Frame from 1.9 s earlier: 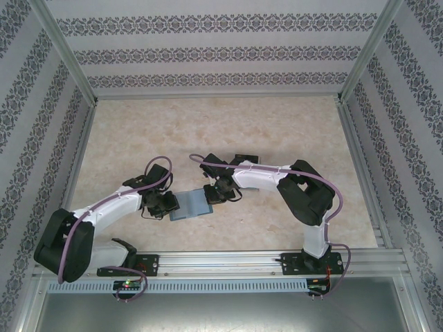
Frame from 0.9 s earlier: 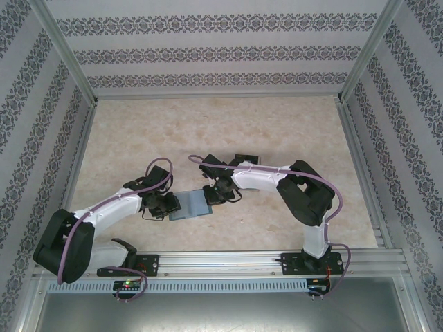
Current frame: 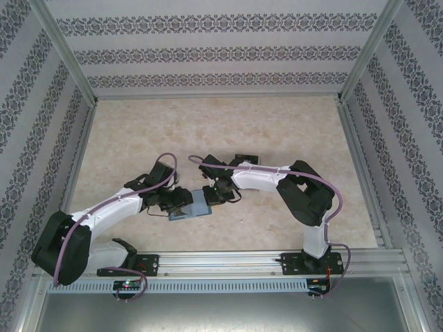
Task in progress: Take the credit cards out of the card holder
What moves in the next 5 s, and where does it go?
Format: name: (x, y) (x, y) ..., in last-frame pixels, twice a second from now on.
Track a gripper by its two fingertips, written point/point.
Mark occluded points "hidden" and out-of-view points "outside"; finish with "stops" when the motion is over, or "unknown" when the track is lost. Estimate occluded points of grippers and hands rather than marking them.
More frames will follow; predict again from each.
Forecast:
black VIP card: (179, 206) (180, 205) (180, 205) (181, 205) (182, 204) (183, 203) (183, 203) (183, 203) (183, 203) (183, 203) (187, 202)
robot's left gripper: (184, 198)/(191, 195) (191, 193)/(196, 192) (188, 194)/(193, 192) (193, 196)/(202, 193) (197, 190)/(204, 188) (198, 192)/(205, 190) (183, 184)/(187, 183) (173, 200)/(173, 200) stops
robot's right gripper: (210, 205)/(210, 205) (210, 203)/(211, 203) (207, 198)/(208, 198) (208, 196)/(209, 196) (210, 197)/(211, 196) (213, 196)/(213, 196) (202, 188)/(202, 188) (190, 198)/(192, 198) (189, 202)/(191, 202) (190, 204)/(193, 205) (189, 206)/(192, 206)

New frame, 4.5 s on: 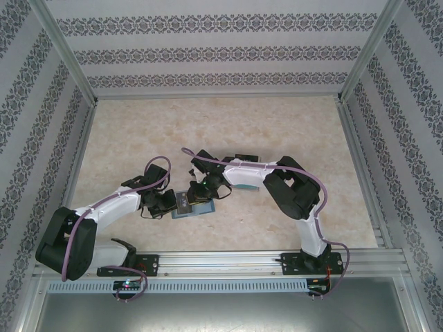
black VIP card: (183, 203) (187, 202) (191, 200) (195, 199) (190, 200) (187, 201) (186, 201) (195, 199) (205, 186) (216, 175) (231, 169)
robot's left gripper: (173, 201)/(173, 201) (173, 201)/(173, 201) (173, 201)/(173, 201) (174, 201)/(174, 201) (174, 201)/(174, 201) (174, 201)/(174, 201) (174, 201)/(174, 201) (175, 201)/(175, 201) (175, 201)/(175, 201) (175, 192)/(176, 191) (170, 185)/(185, 180)
robot's right gripper: (190, 204)/(193, 205) (189, 206)/(192, 206) (195, 204)/(195, 204) (201, 201)/(201, 201) (194, 202)/(197, 202) (191, 201)/(195, 202) (191, 201)/(192, 202) (201, 199)/(201, 200) (209, 194)/(210, 194) (221, 172)/(221, 172) (247, 163)/(247, 162)

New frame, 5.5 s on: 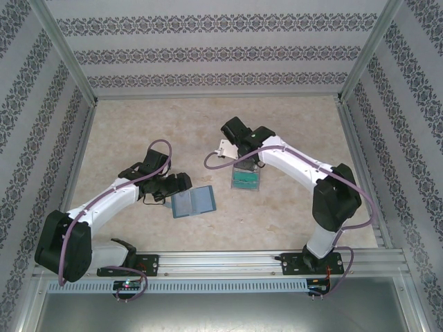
robot's left gripper: (168, 186)/(187, 179) (168, 186)/(187, 179) (168, 186)/(187, 179) (168, 186)/(186, 180) (169, 190)/(182, 185) (170, 194)/(182, 188) (175, 195)/(185, 191) (176, 198)/(184, 194) (175, 200)/(183, 196) (177, 199)/(187, 196) (180, 198)/(192, 193)
robot's right gripper: (244, 159)/(244, 158) (244, 160)/(244, 159) (248, 164)/(248, 163) (249, 150)/(250, 146) (229, 150)/(229, 150) (215, 186)/(215, 186) (211, 199)/(211, 199) stops

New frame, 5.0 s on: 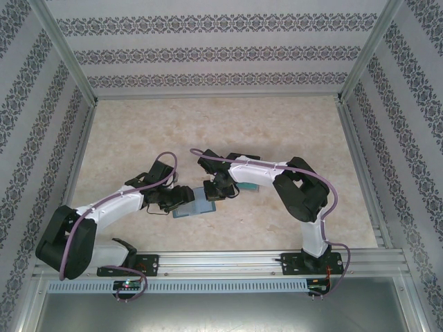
robot's left gripper: (180, 198)/(192, 193) (193, 193)/(201, 191) (192, 188)/(198, 186) (194, 194)/(200, 192) (198, 193)/(207, 191) (191, 187)/(199, 184) (176, 196)/(178, 196) (175, 200)/(176, 200) stops
robot's right gripper: (212, 202)/(212, 202) (213, 201)/(213, 201) (212, 194)/(212, 194) (211, 191)/(211, 191) (214, 190)/(214, 190) (210, 190)/(211, 190) (192, 199)/(194, 199) (189, 203)/(192, 204) (189, 204)/(192, 204) (190, 205)/(193, 205) (193, 204)/(193, 204)

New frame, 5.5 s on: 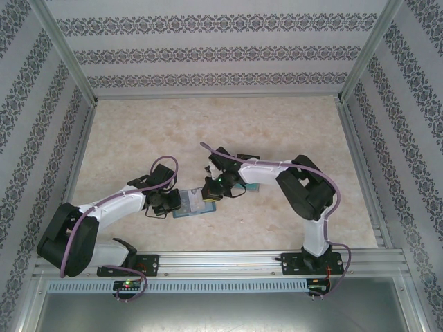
white patterned card: (197, 199) (213, 186) (233, 168) (247, 175) (245, 176) (244, 174) (245, 170) (246, 167) (246, 167) hidden hidden
robot's left gripper: (177, 200)/(177, 200) (177, 199)/(177, 199) (174, 192)/(181, 189) (169, 192)/(185, 187) (169, 192)/(184, 187) (169, 192)/(184, 187) (169, 192)/(184, 187) (170, 191)/(184, 187) (170, 189)/(183, 185) (169, 192)/(182, 188) (172, 197)/(182, 194)
robot's right gripper: (204, 201)/(204, 201) (215, 189)/(215, 189) (239, 170)/(239, 170) (249, 170)/(249, 170) (247, 169)/(247, 169) (249, 172)/(249, 172) (252, 168)/(252, 166) (248, 161)/(250, 158) (232, 158)/(233, 158) (226, 175)/(227, 175) (211, 198)/(211, 198)

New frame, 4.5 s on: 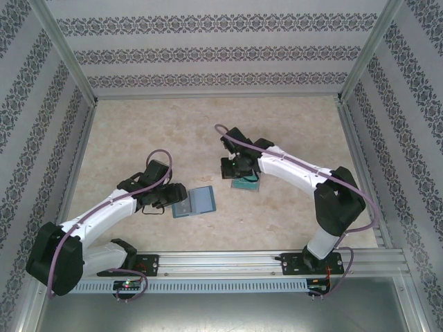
robot's left gripper: (169, 192)/(182, 188) (172, 197)/(182, 194) (176, 199)/(184, 197) (175, 201)/(183, 199) (180, 199)/(191, 195) (186, 195)/(195, 192) (199, 193)/(209, 191) (195, 190)/(203, 188) (177, 197)/(180, 196) (176, 200)/(179, 199) (173, 201)/(176, 200)
robot's right gripper: (226, 175)/(226, 175) (211, 198)/(211, 198) (212, 201)/(212, 201) (212, 201)/(212, 201) (211, 202)/(212, 202) (214, 199)/(215, 199) (220, 182)/(220, 182) (212, 183)/(212, 183) (196, 193)/(198, 193) (192, 200)/(194, 200) (189, 202)/(192, 202)

